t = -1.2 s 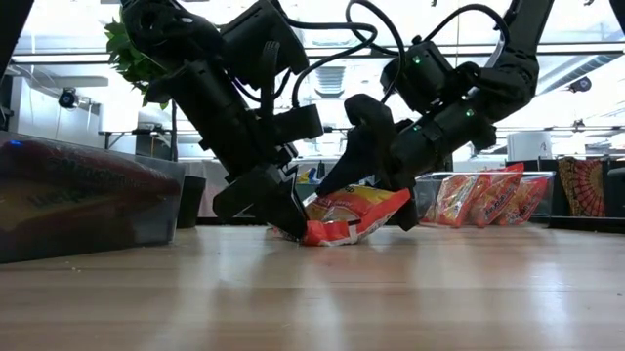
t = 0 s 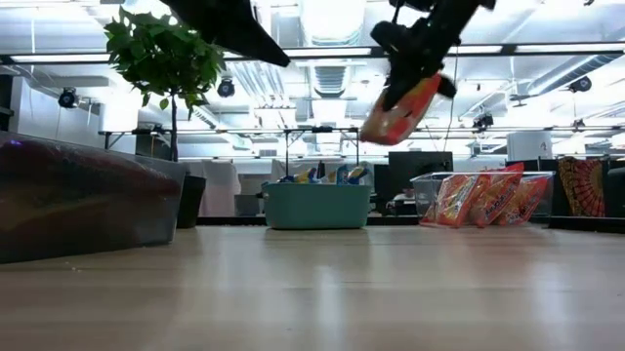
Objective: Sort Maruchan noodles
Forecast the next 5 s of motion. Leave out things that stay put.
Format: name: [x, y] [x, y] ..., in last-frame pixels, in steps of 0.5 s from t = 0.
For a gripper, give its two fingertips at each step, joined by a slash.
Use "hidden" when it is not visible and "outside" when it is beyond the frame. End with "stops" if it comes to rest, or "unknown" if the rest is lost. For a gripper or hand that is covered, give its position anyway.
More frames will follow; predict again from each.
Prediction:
red and yellow Maruchan noodle packet: [400, 109] [419, 142] [438, 175] [437, 187] [436, 191] stops
robot's left gripper: [288, 64]/[288, 63] [279, 78]/[278, 77] [279, 78]/[278, 78] [278, 79]/[277, 79] [274, 85]/[273, 85] [274, 85]/[273, 84] [274, 84]/[273, 84] [241, 87]/[239, 87] [183, 44]/[181, 42] [159, 56]/[157, 54] [156, 64]/[154, 62]
robot's right gripper: [384, 112]/[385, 112] [439, 139]/[440, 139] [438, 175]/[439, 175] [432, 189]/[437, 189] [427, 176]/[440, 175] [435, 177]/[436, 177] [437, 197]/[438, 197] [412, 136]/[412, 136] [449, 73]/[449, 74] [482, 72]/[482, 72] [479, 89]/[479, 89]

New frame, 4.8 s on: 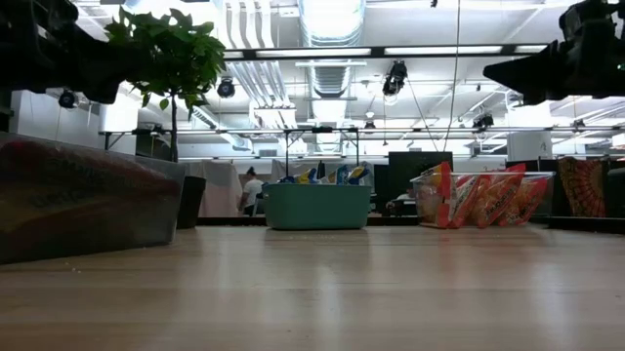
robot's left gripper: [154, 59]/[152, 57] [157, 92]/[158, 91] stops

